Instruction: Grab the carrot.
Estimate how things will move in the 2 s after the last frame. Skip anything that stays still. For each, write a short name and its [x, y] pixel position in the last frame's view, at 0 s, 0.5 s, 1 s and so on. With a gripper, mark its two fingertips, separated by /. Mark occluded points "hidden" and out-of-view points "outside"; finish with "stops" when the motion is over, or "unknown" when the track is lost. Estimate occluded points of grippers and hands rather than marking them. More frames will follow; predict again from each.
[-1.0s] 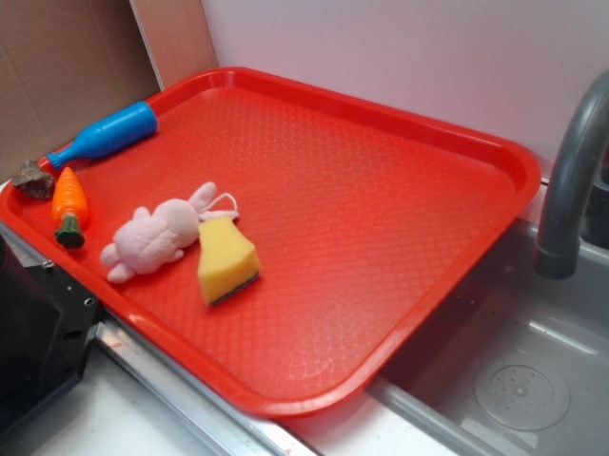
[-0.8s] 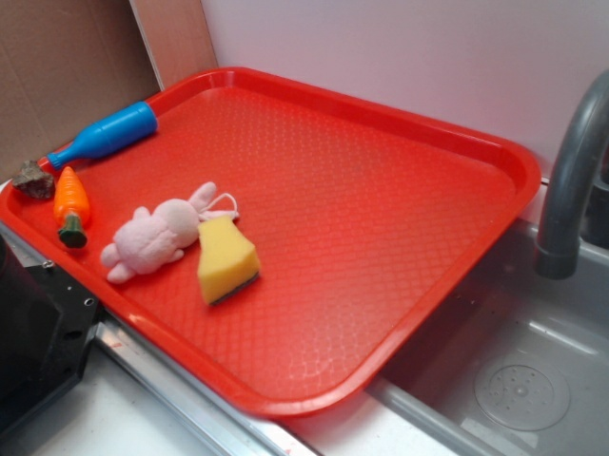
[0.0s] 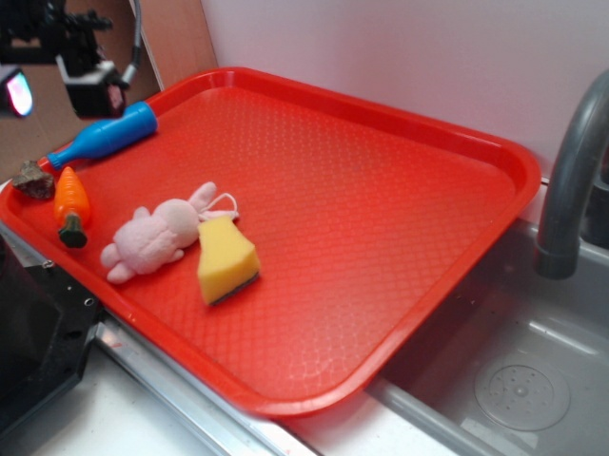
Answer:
orange toy carrot: [71, 206] [71, 206] [71, 206] [88, 161] [105, 116]
robot's right gripper: [35, 116]/[110, 116] [47, 133]/[124, 129] [45, 209]/[114, 193] [74, 215]/[138, 205] [101, 168]/[149, 169]

